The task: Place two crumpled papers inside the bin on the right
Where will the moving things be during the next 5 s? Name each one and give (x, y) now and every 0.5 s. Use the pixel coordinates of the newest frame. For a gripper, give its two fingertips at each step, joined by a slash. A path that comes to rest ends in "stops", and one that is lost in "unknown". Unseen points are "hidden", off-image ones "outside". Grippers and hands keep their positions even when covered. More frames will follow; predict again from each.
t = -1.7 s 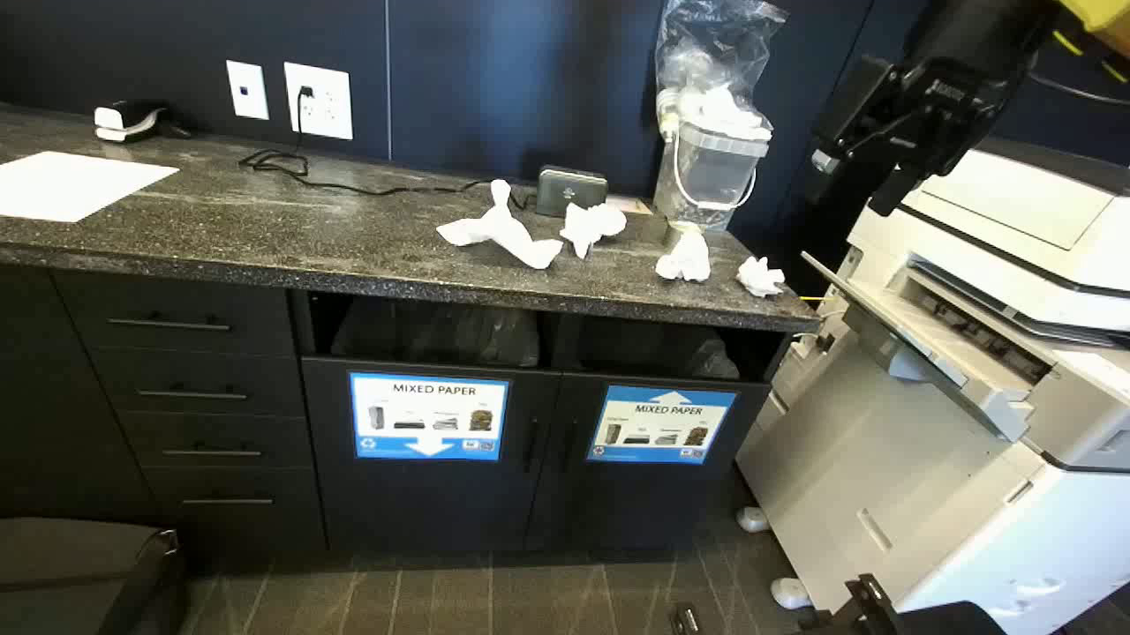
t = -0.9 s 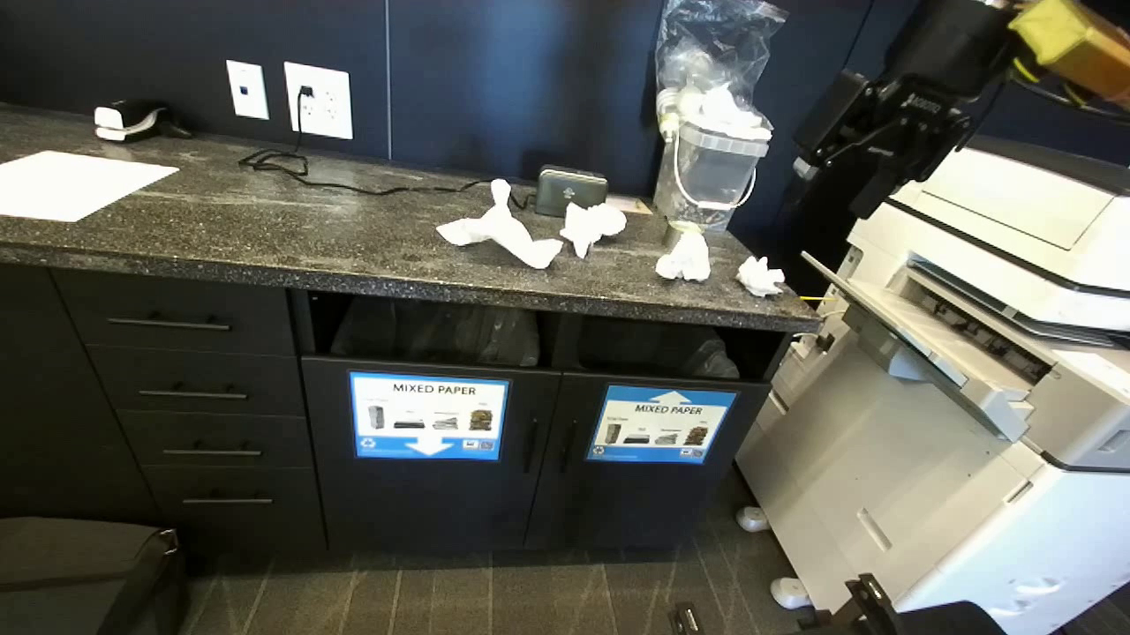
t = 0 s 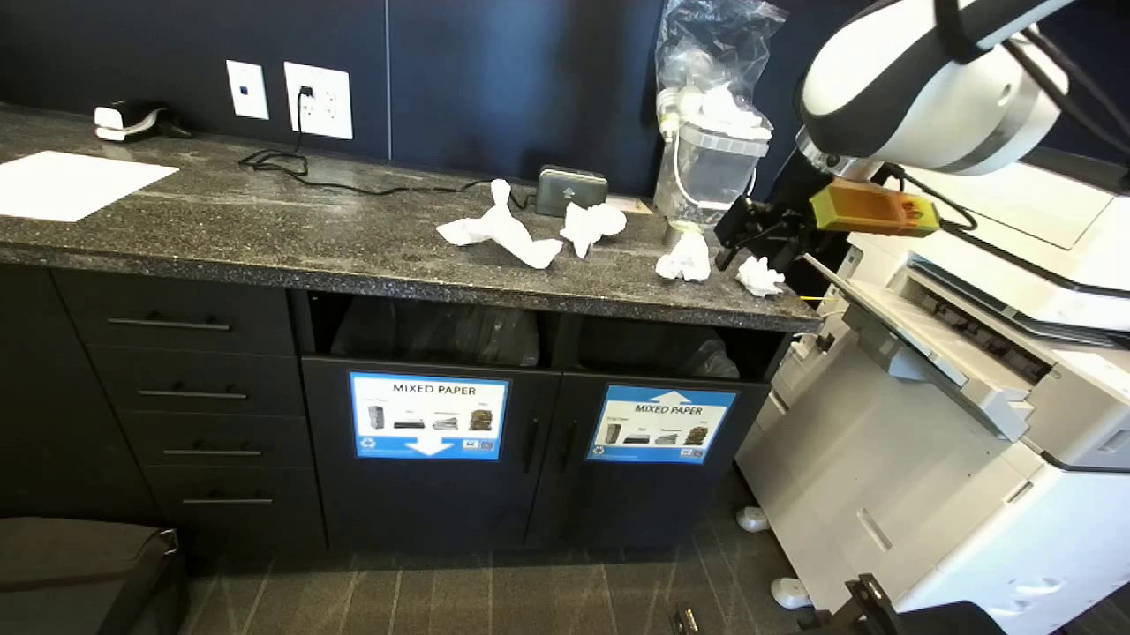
gripper: (775, 266)/(722, 265) (765, 253)/(718, 252) (781, 238)/(737, 237) (790, 261)/(748, 261) (791, 270)/(750, 270) (785, 283)/(746, 280) (783, 285)/(744, 283) (782, 282)/(743, 279) (778, 283)/(742, 280) (765, 285)/(748, 284) (764, 284)/(753, 283)

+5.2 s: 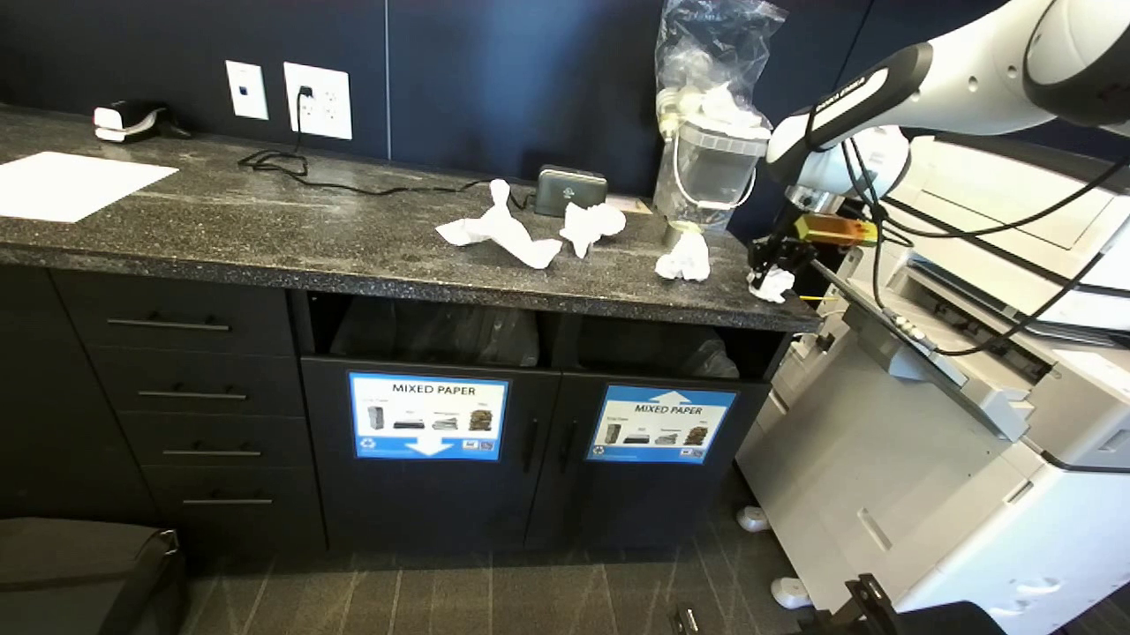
crumpled white paper: (770, 282) (788, 302) (802, 328) (792, 393) (775, 439) (749, 466) (728, 484) (699, 457) (684, 436) (667, 414) (656, 390)
gripper: (769, 287)/(757, 287) (786, 305)/(775, 305) (799, 330)/(787, 330) (787, 397)/(776, 396) (770, 442)/(760, 443) (743, 469)/(734, 472) (723, 490)/(715, 495) (692, 461)/(684, 467) (676, 432)/(667, 436) (656, 424)/(646, 426) (650, 384)/(640, 383)

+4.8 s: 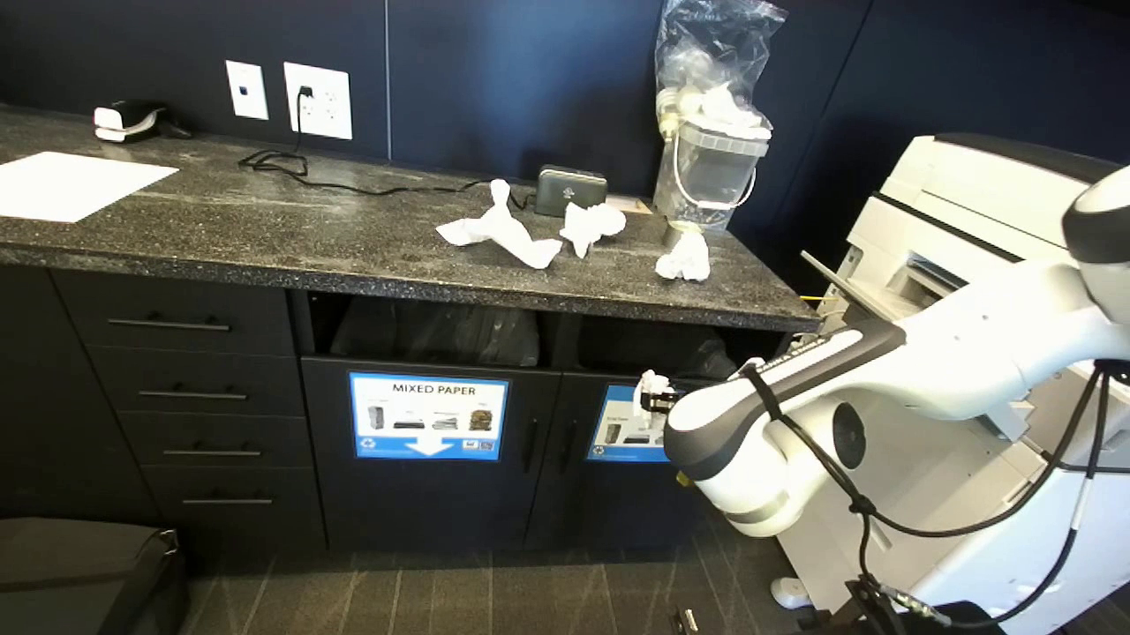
crumpled white paper: (655, 399) (658, 377) (660, 356) (657, 351) (654, 347) hidden hidden hidden hidden hidden hidden
gripper: (651, 397)/(641, 396) (656, 368)/(647, 365) (659, 356)/(650, 352) (654, 349)/(645, 346) (653, 347)/(645, 343) (658, 347)/(638, 339) (664, 351)/(629, 340) (667, 341)/(629, 337) (676, 338)/(635, 338) (664, 351)/(619, 356) (660, 319)/(614, 327)

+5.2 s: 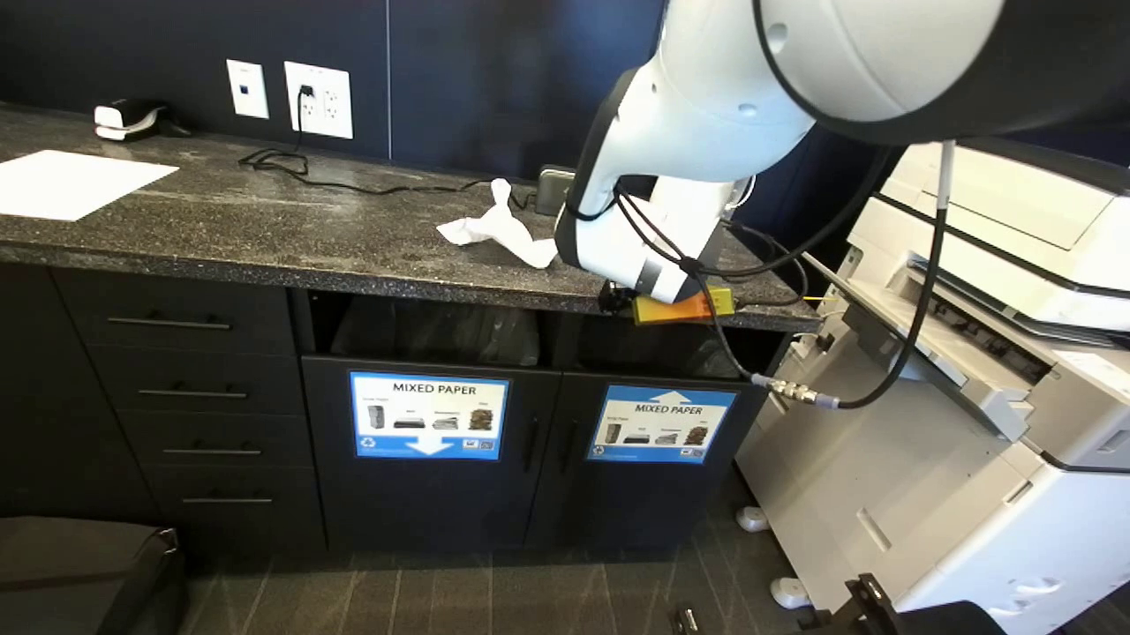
gripper: (661, 313)/(614, 318) (663, 302)/(615, 307) (664, 290)/(617, 299) (687, 176)/(640, 173) (712, 191)/(665, 189) (720, 229)/(675, 228) (731, 245)/(687, 242) (728, 258)/(685, 252) (718, 270)/(677, 262) (715, 269)/(673, 261) (703, 269)/(681, 264)

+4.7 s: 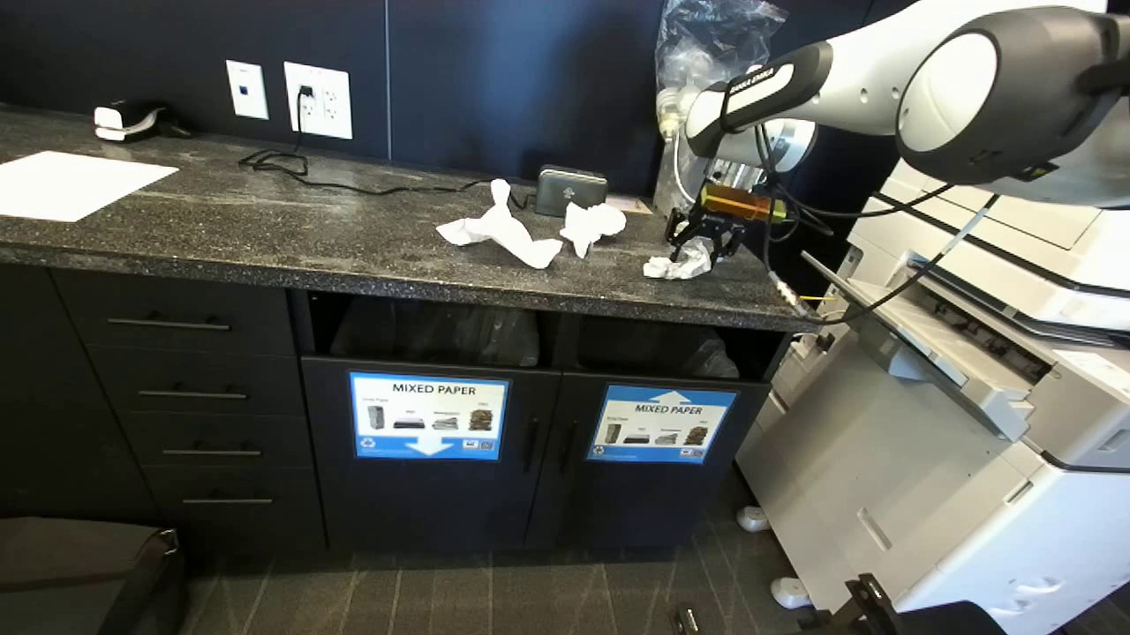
crumpled white paper: (680, 261) (682, 262) (689, 265) (718, 273) (754, 287) (775, 324) (745, 386) (714, 438) (691, 435) (676, 418) (678, 421)
gripper: (710, 269)/(676, 263) (697, 268)/(686, 266) (698, 272)/(694, 271) (727, 278)/(722, 278) (761, 287)/(756, 286) (776, 331)/(771, 330) (745, 413)/(740, 412) (710, 433)/(706, 434) (686, 427)/(682, 428) (674, 411)/(671, 412) (685, 408)/(681, 410)

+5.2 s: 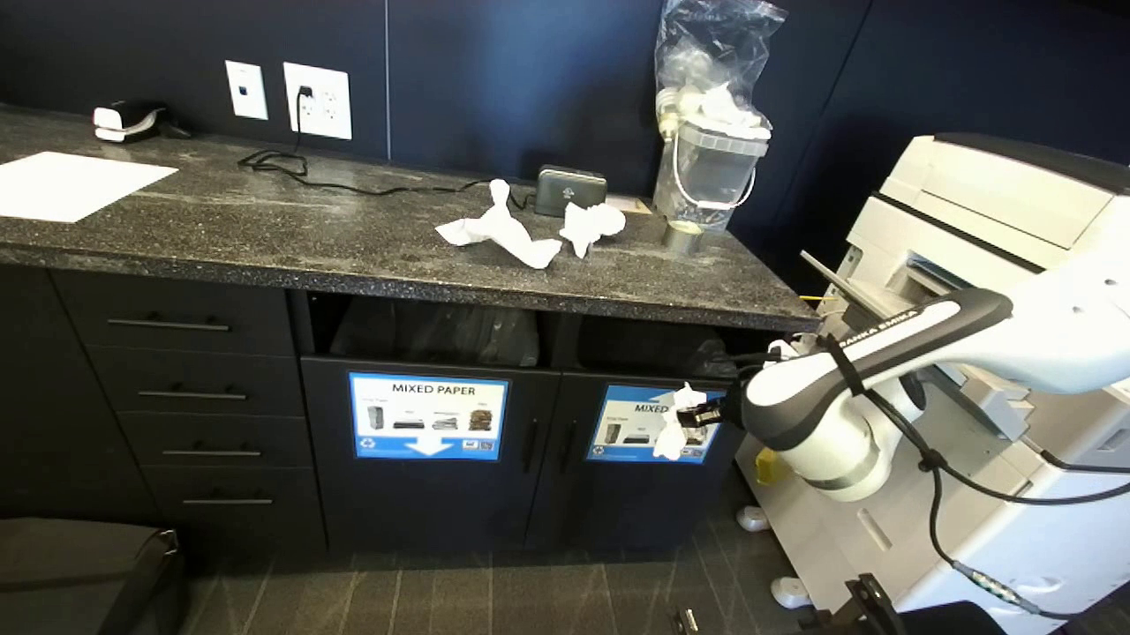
crumpled white paper: (678, 422) (654, 395) (639, 369) (644, 366) (643, 358) (641, 351) (634, 349) (627, 347) hidden hidden hidden
gripper: (680, 413)/(676, 414) (658, 387)/(654, 387) (647, 362)/(642, 362) (651, 362)/(647, 361) (652, 354)/(648, 353) (649, 348)/(647, 346) (638, 349)/(635, 348) (634, 345)/(630, 344) (645, 349)/(622, 341) (650, 351)/(616, 342) (666, 348)/(629, 344)

